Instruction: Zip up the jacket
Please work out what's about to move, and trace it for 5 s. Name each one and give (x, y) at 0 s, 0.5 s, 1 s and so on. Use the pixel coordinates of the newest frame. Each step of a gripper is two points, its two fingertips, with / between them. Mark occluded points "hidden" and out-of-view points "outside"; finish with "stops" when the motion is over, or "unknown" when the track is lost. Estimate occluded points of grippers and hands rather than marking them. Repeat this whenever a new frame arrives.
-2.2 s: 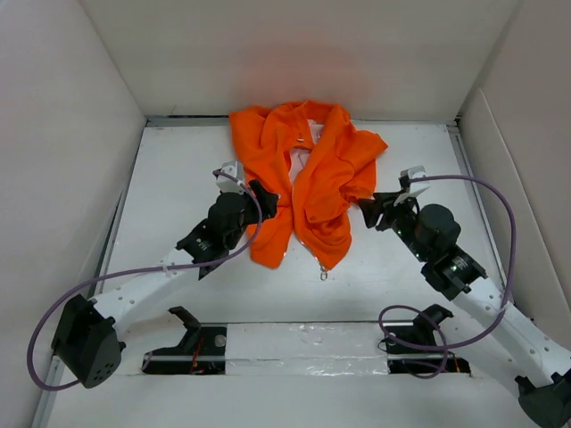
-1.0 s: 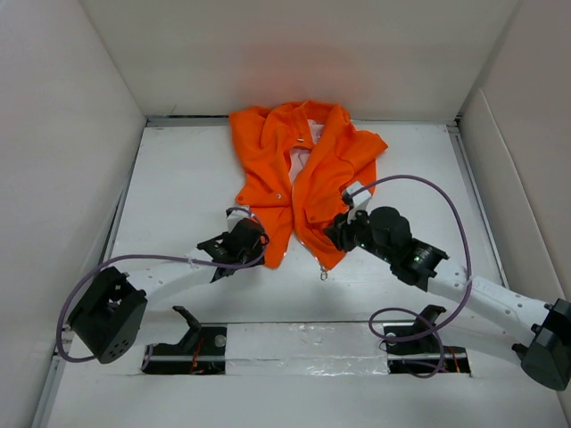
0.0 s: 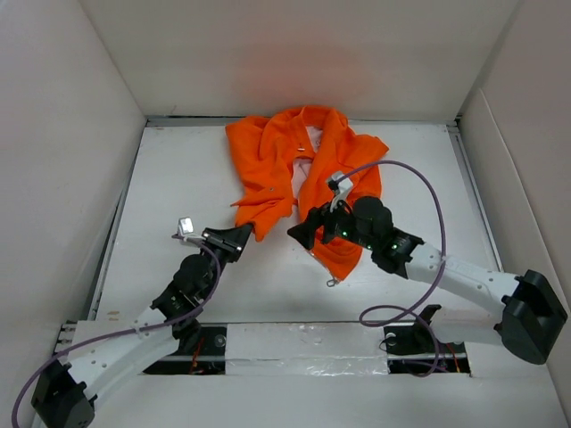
robot's left gripper: (249, 225)/(251, 224) (257, 221)/(258, 219) (258, 220)/(259, 218) (259, 220)/(260, 218) (258, 225)/(260, 223) (260, 226)/(270, 224) (271, 225)/(278, 226) (270, 226)/(274, 227) (271, 226)/(276, 228) (276, 229)/(281, 230) (277, 228)/(279, 228)
robot's right gripper: (287, 230)/(306, 217) (267, 243)/(282, 230) (262, 235)/(276, 227) (266, 224)/(269, 222) (270, 218)/(270, 218) (277, 222)/(277, 222) stops

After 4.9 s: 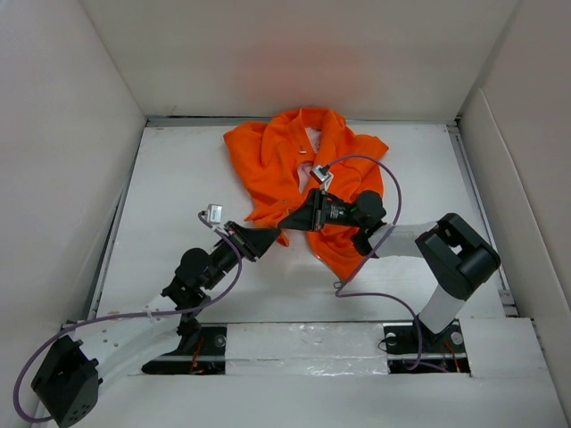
robot's left gripper: (278, 228)/(279, 228) (270, 223)/(272, 223) (268, 220)/(270, 219) (262, 206)/(264, 205) (263, 205)/(265, 205) (266, 208)/(268, 207) (268, 212)/(271, 212) (264, 211)/(273, 212) (270, 213)/(277, 214) (276, 214)/(282, 216) (278, 215)/(279, 215)
robot's right gripper: (278, 223)/(278, 223) (281, 221)/(279, 217) (281, 211)/(287, 205) (271, 209)/(283, 204) (266, 205)/(277, 201) (267, 201)/(272, 199) (271, 197)/(271, 197) (281, 208)/(281, 208) (281, 207)/(281, 207) (279, 209)/(279, 209) (279, 211)/(279, 211)

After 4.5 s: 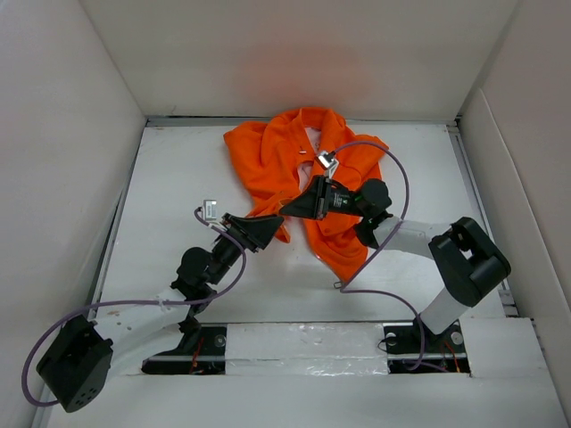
orange jacket: (310, 178) (310, 178) (310, 178) (310, 178) (309, 178) (309, 178) (308, 178) (307, 178) (306, 177) (304, 169) (303, 167)
robot's left gripper: (276, 214)/(282, 216) (278, 215)/(279, 215) (270, 216)/(272, 217) (265, 223)/(267, 222) (263, 220)/(264, 220) (262, 222)/(264, 222) (261, 222)/(263, 222) (261, 222)/(262, 222) (262, 221)/(263, 221) (263, 204)/(264, 204) (263, 196)/(265, 195)
robot's right gripper: (279, 209)/(279, 209) (279, 211)/(279, 211) (293, 221)/(300, 215) (354, 261)/(354, 261) (349, 282)/(367, 284) (342, 274)/(352, 274) (336, 274)/(341, 274) (326, 275)/(327, 275) (318, 274)/(318, 274) (294, 208)/(294, 208) (295, 196)/(295, 196)

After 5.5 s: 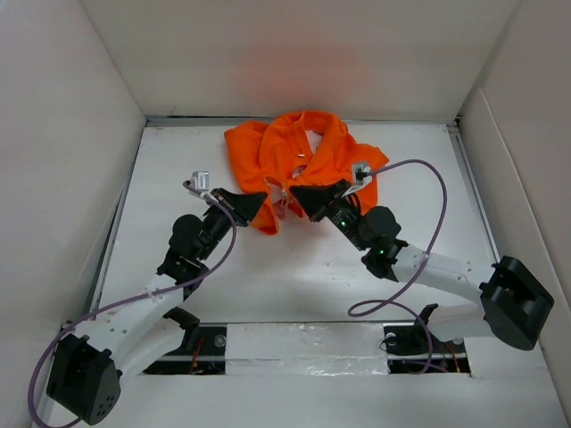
robot's left gripper: (263, 192)/(265, 192) (262, 181)/(265, 181) stops
robot's right gripper: (293, 184)/(293, 184) (292, 169)/(292, 169) (284, 171)/(284, 171) stops

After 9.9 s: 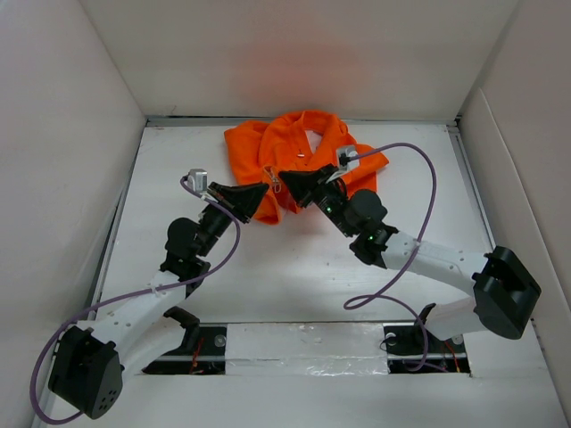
orange jacket: (302, 162) (302, 163) (302, 165) (301, 166) (301, 167) (301, 170) (301, 171) (301, 174) (304, 184) (305, 194) (305, 194)
robot's left gripper: (265, 183)/(267, 183) (265, 187)/(267, 187) (264, 191)/(266, 191) (265, 192)/(267, 193) (266, 196)/(268, 197) (265, 197)/(267, 198) (262, 199)/(264, 199) (278, 211)/(280, 211) (313, 265)/(316, 267) (303, 298)/(305, 300) (304, 295)/(307, 297)
robot's right gripper: (280, 171)/(280, 171) (277, 176)/(277, 176) (274, 183)/(274, 183) (273, 174)/(273, 174) (272, 178)/(272, 178) (256, 176)/(256, 176) (253, 178)/(253, 178) (273, 187)/(273, 187) (320, 247)/(320, 247) (320, 286)/(332, 277) (316, 310)/(322, 302)

